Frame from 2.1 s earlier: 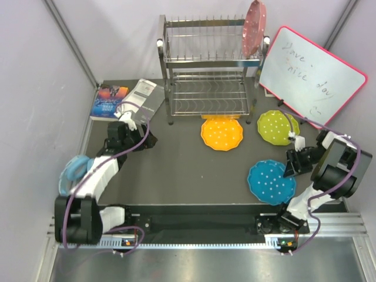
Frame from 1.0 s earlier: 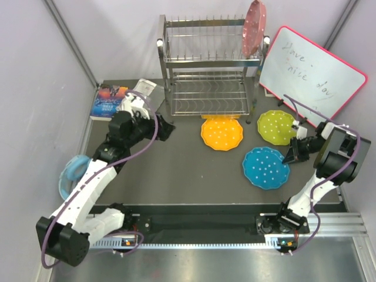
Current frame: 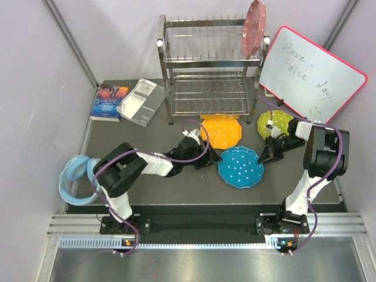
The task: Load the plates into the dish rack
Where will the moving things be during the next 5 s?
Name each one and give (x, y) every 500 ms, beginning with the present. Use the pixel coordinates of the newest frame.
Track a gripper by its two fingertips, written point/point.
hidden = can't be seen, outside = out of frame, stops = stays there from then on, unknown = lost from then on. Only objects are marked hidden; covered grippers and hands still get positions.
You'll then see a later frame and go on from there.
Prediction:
blue polka-dot plate: (241, 167) (241, 167) (242, 165) (243, 164) (247, 155) (259, 123) (263, 77) (246, 34) hidden hidden hidden
robot's left gripper: (211, 163)/(222, 159) (220, 163)/(229, 160) (223, 166)/(223, 166) (222, 167)/(222, 167) (219, 166)/(225, 165) (189, 124)/(198, 130) (172, 129)/(182, 136) (170, 133)/(179, 140) (163, 132)/(174, 139) (163, 135)/(173, 141) (163, 136)/(174, 141)
robot's right gripper: (258, 163)/(259, 163) (258, 163)/(259, 163) (254, 160)/(258, 161) (250, 165)/(252, 168) (254, 159)/(255, 159) (266, 128)/(268, 127) (271, 68)/(273, 66) (254, 30)/(258, 28) outside outside (255, 5)/(261, 5)

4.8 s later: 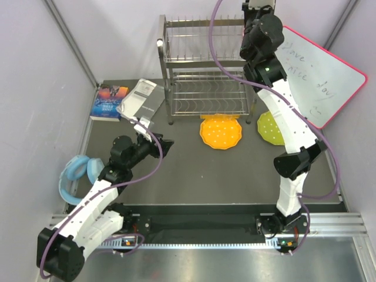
robot's left gripper: (163, 135)/(173, 141) (165, 137)/(175, 142) (166, 138)/(176, 142) (165, 137)/(175, 142) (166, 138)/(176, 142) (167, 131)/(177, 135) (177, 135)/(189, 134) (186, 134)/(198, 133) (148, 131)/(160, 128) (138, 125)/(150, 121) (140, 129)/(152, 125)
robot's right gripper: (260, 1)/(266, 1) (250, 16)/(256, 15) (250, 17)/(255, 17) (247, 21)/(252, 21) (252, 8)/(260, 9) outside (257, 109)/(282, 98) (230, 146)/(240, 133) (217, 144)/(220, 133) (210, 156)/(211, 147) (209, 157)/(211, 147)

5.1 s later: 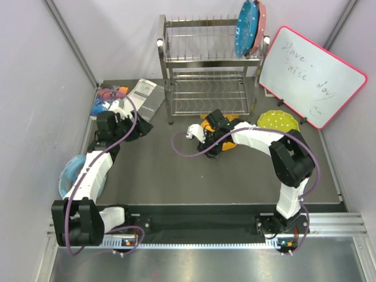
orange polka-dot plate: (219, 133) (214, 147) (213, 149) (213, 150) (212, 150) (212, 150) (213, 153) (217, 146) (221, 132) (227, 57) (200, 18)
robot's left gripper: (140, 131)/(152, 126) (142, 136)/(153, 130) (163, 152)/(174, 147) (179, 154)/(189, 150) (193, 152)/(201, 149) (193, 151)/(200, 147) (194, 152)/(201, 149) (194, 157)/(201, 154) (181, 139)/(192, 144) (158, 132)/(171, 142) (159, 133)/(172, 142)
robot's right gripper: (208, 157)/(210, 148) (206, 179)/(207, 168) (239, 131)/(247, 128) (234, 144)/(242, 147) (224, 143)/(230, 147) (220, 145)/(225, 148) (217, 155)/(220, 159) (220, 146)/(222, 147) (225, 128)/(228, 128) (234, 45)/(237, 42) (199, 4)/(204, 2)

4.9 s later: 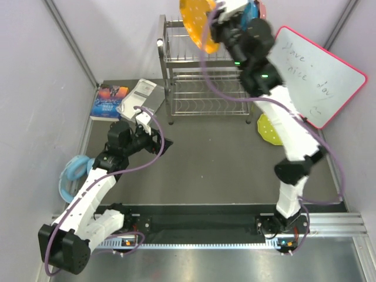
orange polka-dot plate: (200, 18) hidden hidden hidden hidden hidden hidden (238, 28) stops
robot's left gripper: (159, 132)/(172, 141) (159, 139)/(172, 147) (161, 139)/(174, 146) (163, 139)/(175, 145) (163, 139)/(175, 146) (162, 139)/(175, 145) (162, 139)/(175, 145) (162, 134)/(175, 140) (164, 119)/(179, 127) (165, 134)/(181, 143) (164, 134)/(180, 141)
robot's right gripper: (209, 10)/(214, 8) outside outside outside (239, 12)/(244, 11) (239, 16)/(244, 15) (236, 13)/(246, 12) outside (317, 45)/(355, 40) (287, 132)/(300, 122) (274, 138)/(276, 135)

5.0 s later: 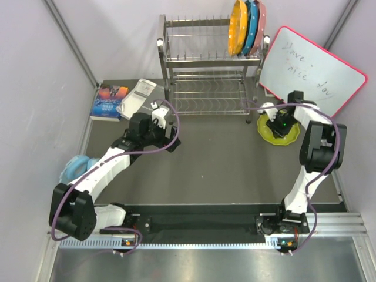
green polka-dot plate: (278, 127) (276, 133) (257, 148) (243, 159) (242, 158) (242, 158) (240, 158) (240, 157) (241, 152) (239, 151) (236, 153)
robot's left gripper: (164, 134)/(180, 142) (161, 132)/(178, 139) (144, 140)/(163, 137) (143, 144)/(160, 140) (190, 166)/(194, 167) (209, 168)/(210, 169) (218, 165)/(219, 166) (219, 167)/(220, 167) (219, 165)/(222, 166) (215, 161)/(218, 163) (210, 164)/(217, 169)
robot's right gripper: (275, 138)/(277, 135) (267, 147)/(267, 143) (243, 160)/(242, 156) (229, 162)/(228, 152) (273, 150)/(282, 143) (264, 154)/(269, 151) (256, 161)/(260, 160) (253, 159)/(258, 160) (249, 155)/(255, 158) (251, 152)/(253, 153) (252, 152)/(252, 152)

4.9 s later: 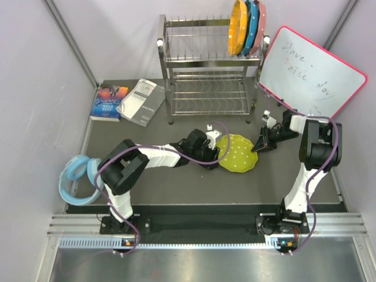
green polka-dot plate: (236, 153) (235, 154) (235, 155) (235, 150) (236, 149) (239, 150) (242, 152) (246, 147) (232, 93) (220, 53) hidden
robot's left gripper: (212, 162)/(218, 167) (215, 169)/(221, 174) (216, 166)/(222, 167) (217, 162)/(223, 160) (219, 162)/(222, 160) (221, 160)/(221, 160) (219, 159)/(224, 158) (170, 143)/(176, 144) (160, 138)/(168, 139) (156, 143)/(163, 144) (154, 146)/(161, 146)
robot's right gripper: (252, 152)/(252, 152) (249, 151)/(253, 152) (248, 150)/(253, 152) (247, 147)/(252, 148) (248, 146)/(252, 146) (244, 150)/(248, 151) (246, 153)/(250, 154) (257, 141)/(259, 140) (251, 66)/(254, 63) (220, 15)/(226, 12) outside

